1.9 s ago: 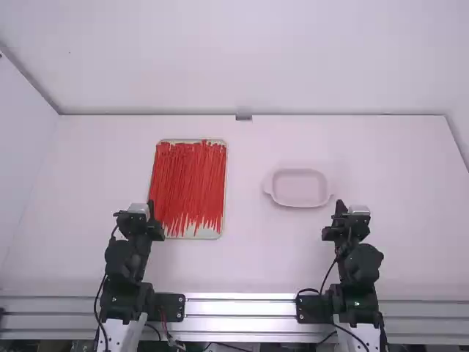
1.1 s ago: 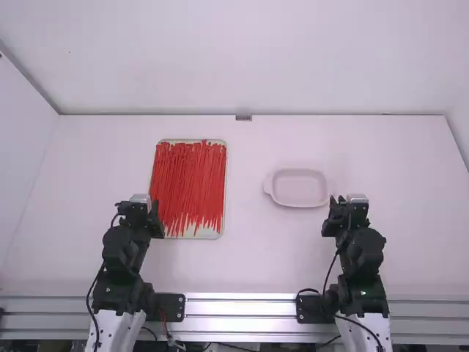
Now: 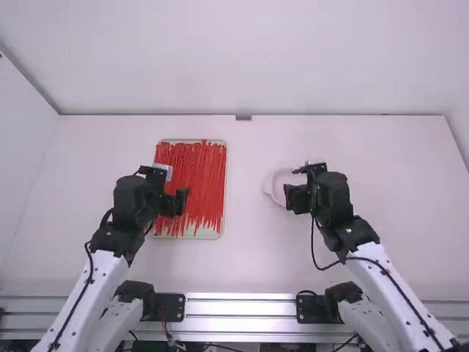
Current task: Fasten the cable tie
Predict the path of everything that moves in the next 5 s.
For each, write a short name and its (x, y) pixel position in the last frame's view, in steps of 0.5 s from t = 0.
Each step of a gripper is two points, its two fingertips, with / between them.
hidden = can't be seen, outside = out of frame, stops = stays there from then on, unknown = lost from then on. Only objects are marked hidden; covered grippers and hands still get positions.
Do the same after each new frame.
robot's left gripper: (165, 184)/(189, 189) (167, 160)/(196, 164) (177, 149)/(204, 152) (176, 147)/(203, 149) (173, 144)/(200, 144) (170, 143)/(197, 142) (173, 147)/(200, 147) (172, 147)/(196, 145) (179, 148)/(198, 146) (182, 146)/(196, 144) (183, 147)/(197, 145)
robot's right gripper: (285, 184)/(311, 180) (269, 180)/(299, 173) (267, 181)/(297, 174) stops

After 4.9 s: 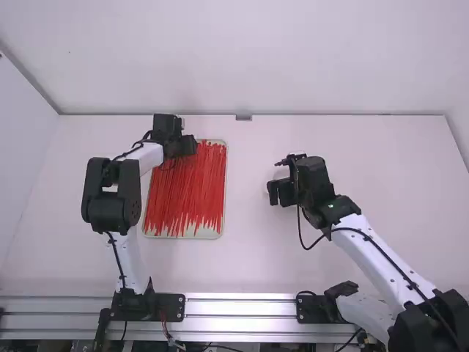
robot's left gripper: (182, 147)/(197, 144) (184, 153)/(197, 151) (184, 154)/(192, 153) (188, 155)/(188, 155) (188, 146)/(188, 146) (189, 148)/(189, 148) (189, 147)/(190, 147) (188, 147)/(194, 146) stops

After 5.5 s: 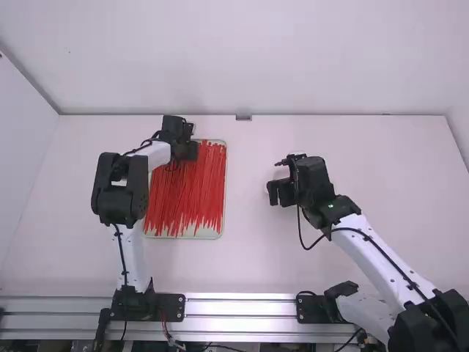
red cable tie: (180, 187) (181, 187) (181, 186) (179, 173) (166, 166) (168, 189) (190, 190) (216, 189) (223, 184) (227, 183) (229, 183)
robot's left gripper: (191, 150)/(196, 150) (193, 151)/(195, 151) (193, 146)/(195, 147) (188, 121)/(189, 121) (169, 109)/(171, 110) (161, 145)/(162, 145) (183, 147)/(184, 147) (214, 146)/(215, 146) (218, 140)/(219, 140) (221, 138)/(223, 138) (222, 137)/(223, 138)
robot's right gripper: (268, 184)/(298, 177) (269, 185)/(298, 177) (268, 184)/(298, 177) (268, 184)/(298, 177) (267, 184)/(297, 176) (258, 184)/(286, 175) (239, 184)/(260, 167) (230, 183)/(247, 163) (222, 186)/(236, 169) (223, 183)/(230, 175) (225, 181)/(229, 176)

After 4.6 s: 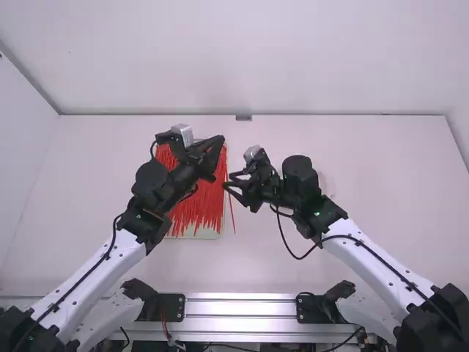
red cable tie: (228, 183) (229, 183) (231, 178) (254, 170) (266, 161) (267, 152) (256, 153) (247, 159) (244, 162) (243, 163) (243, 157)
robot's left gripper: (222, 138)/(223, 138) (222, 137)/(223, 137) (222, 135)/(230, 138) (215, 132)/(242, 148) (217, 126)/(243, 152) (206, 107)/(227, 136) (228, 109)/(234, 137) (235, 109)/(234, 136) (243, 120)/(241, 138) (248, 133)/(248, 133) (247, 129)/(247, 129)
robot's right gripper: (224, 183)/(230, 176) (227, 179)/(228, 178) (229, 177)/(229, 177) (251, 165)/(251, 165) (269, 155)/(269, 155) (267, 145)/(267, 145) (253, 150)/(253, 150) (244, 155)/(244, 155) (241, 158)/(241, 158) (242, 158)/(242, 158) (242, 176)/(241, 155)

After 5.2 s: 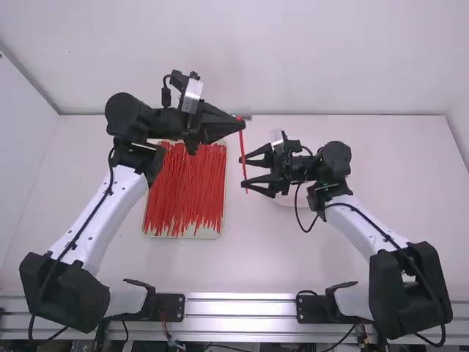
red cable tie: (243, 155) (239, 142) (239, 144) (260, 119) (282, 94) (317, 85) (362, 88) (389, 90) (344, 86) (300, 83) (276, 88)
robot's left gripper: (244, 125)/(244, 125) (240, 107)/(240, 107) (241, 100)/(240, 109) (229, 89)/(232, 121) (226, 86)/(233, 117) (222, 84)/(233, 113) (221, 84)/(233, 112) (221, 84)/(233, 112) (218, 82)/(233, 108) (207, 72)/(228, 87) (200, 69)/(221, 72)
robot's right gripper: (242, 180)/(240, 158) (238, 181)/(237, 170) (237, 176)/(237, 176) (242, 171)/(242, 171) (267, 139)/(267, 139) (295, 117)/(295, 117) (337, 121)/(337, 121) (371, 133)/(371, 133) (336, 130)/(336, 130) (305, 126)/(305, 126) (269, 126)/(269, 126)

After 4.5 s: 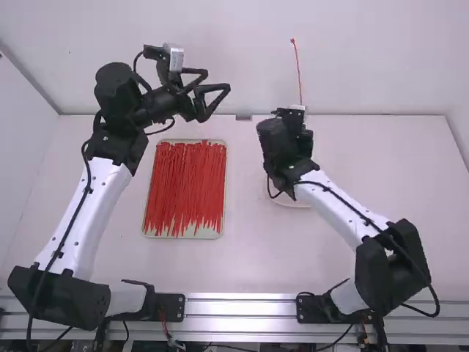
red cable tie: (300, 83) (276, 88) (253, 92) (229, 97) (224, 100) (220, 105) (222, 118) (229, 131) (232, 134) (234, 138) (235, 138)
robot's left gripper: (207, 72)/(228, 87) (200, 69)/(221, 72) (210, 64)/(220, 66) (214, 64)/(214, 64) (212, 62)/(212, 62) (207, 70)/(207, 70) (217, 89)/(217, 89) (228, 105)/(228, 105) (230, 109)/(230, 109) (234, 111)/(234, 111) (234, 106)/(234, 106)
robot's right gripper: (305, 126)/(305, 126) (269, 126)/(269, 126) (256, 134)/(256, 134) (256, 134)/(256, 134) (243, 138)/(250, 137) (206, 169)/(237, 155) (235, 154)/(273, 135) (242, 159)/(264, 126) (238, 158)/(243, 129) (232, 151)/(232, 150) (232, 149)/(232, 149)

